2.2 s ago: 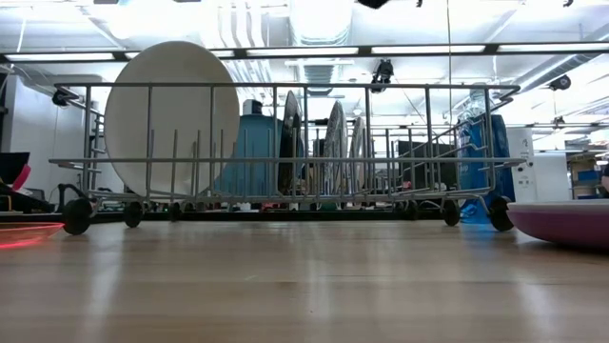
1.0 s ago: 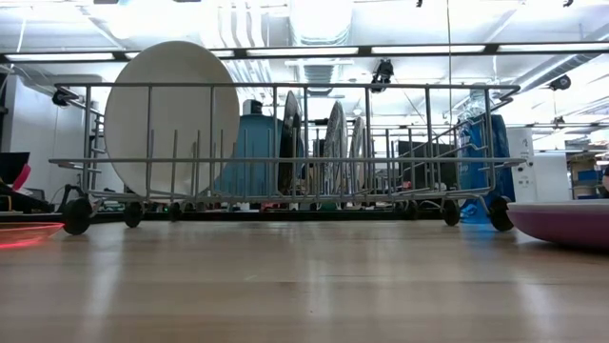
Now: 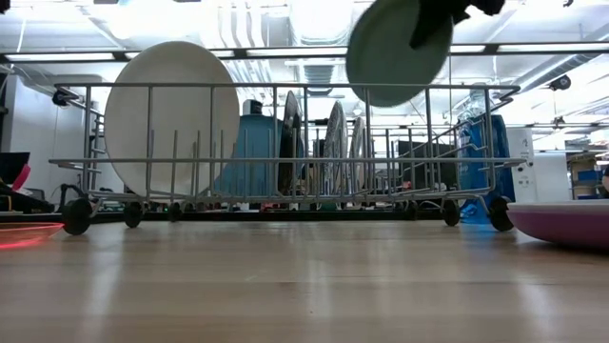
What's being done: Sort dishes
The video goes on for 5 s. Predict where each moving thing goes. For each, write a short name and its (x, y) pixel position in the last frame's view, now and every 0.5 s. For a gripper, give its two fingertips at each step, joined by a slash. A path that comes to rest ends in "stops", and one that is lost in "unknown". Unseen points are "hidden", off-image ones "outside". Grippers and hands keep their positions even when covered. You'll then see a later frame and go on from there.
green plate: (400, 48) (392, 62) (386, 75) (388, 78) (392, 88) (397, 101) (401, 112) (402, 116) (402, 123) (410, 131) (421, 130)
robot's right gripper: (410, 45)/(412, 45) (419, 62)/(421, 62) (400, 74)/(403, 74) (404, 75)/(406, 75) (407, 83)/(409, 84) (407, 89)/(412, 89) (404, 90)/(411, 91) (404, 89)/(411, 90) (401, 89)/(413, 91) (397, 88)/(414, 91) (391, 81)/(414, 86)

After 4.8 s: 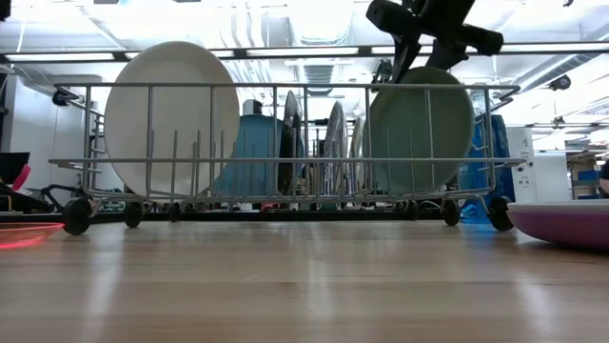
pale pink plate: (580, 209) (580, 209) (580, 209) (580, 209) (580, 209) (580, 209) (580, 209) (580, 209) (580, 209) (583, 209) (587, 180)
robot's right gripper: (395, 86)/(415, 90) (387, 70)/(413, 77) (404, 41)/(427, 48) outside/(492, 1) outside outside outside outside outside outside outside

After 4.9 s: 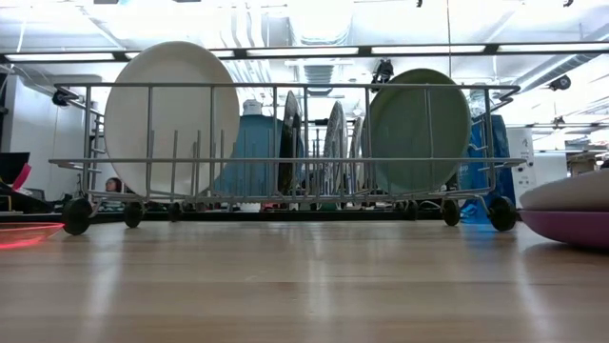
pale pink plate: (590, 191) (574, 136) (468, 21) (400, 11) (359, 13) (300, 10) hidden hidden hidden hidden (300, 4)

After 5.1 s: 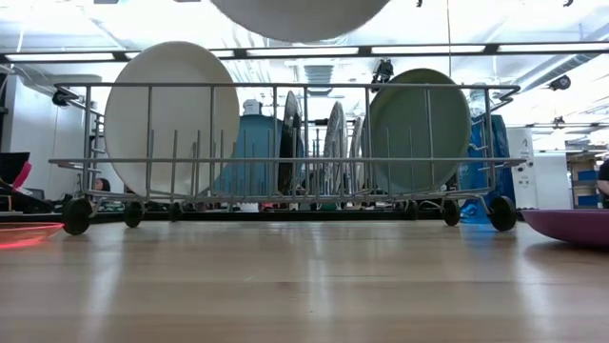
pale pink plate: (300, 4) hidden hidden hidden hidden hidden (346, 39) (350, 51) (353, 62) (351, 64) (347, 62)
robot's right gripper: outside outside outside outside outside (371, 10)/(374, 12) (369, 35)/(372, 35) (374, 59)/(377, 59) (373, 60)/(376, 61) (374, 70)/(377, 70) (372, 77)/(376, 78)

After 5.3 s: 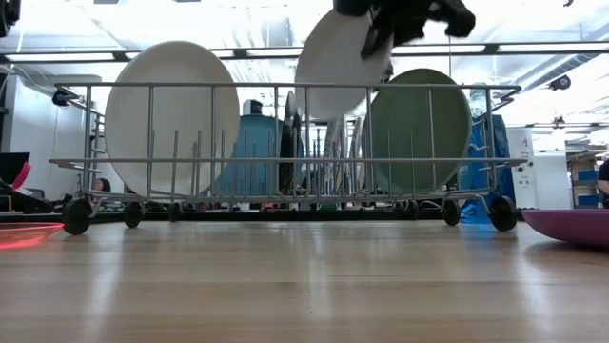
pale pink plate: (344, 61) (333, 25) (357, 44) (348, 62) (347, 74) (345, 81) (344, 91) stops
robot's right gripper: (369, 64)/(372, 65) (353, 19)/(356, 19) (377, 36)/(380, 37) (371, 56)/(374, 57) (369, 63)/(371, 63) (366, 70)/(368, 70) (365, 75)/(367, 74) (361, 83)/(367, 83) (359, 84)/(369, 83) (356, 84)/(372, 82) (354, 84)/(373, 82)

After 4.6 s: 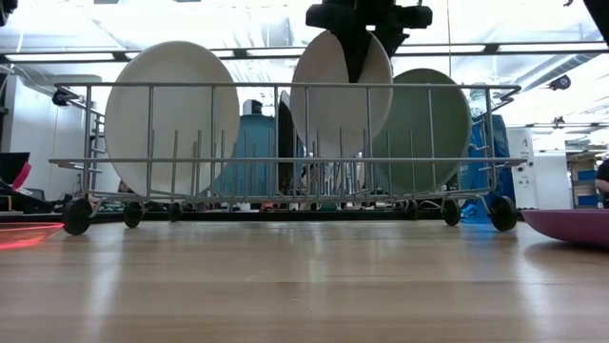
pale pink plate: (342, 93) (342, 93) (345, 94) (347, 94) (348, 94) (350, 96) (362, 113) (363, 118) stops
robot's right gripper: (355, 84)/(372, 82) (354, 84)/(374, 82) (353, 83)/(375, 81) (353, 83)/(378, 82) (353, 82)/(379, 82) (354, 84)/(383, 85) (359, 81)/(386, 87) (361, 79)/(388, 87) (364, 72)/(392, 83) (377, 34)/(401, 54) outside

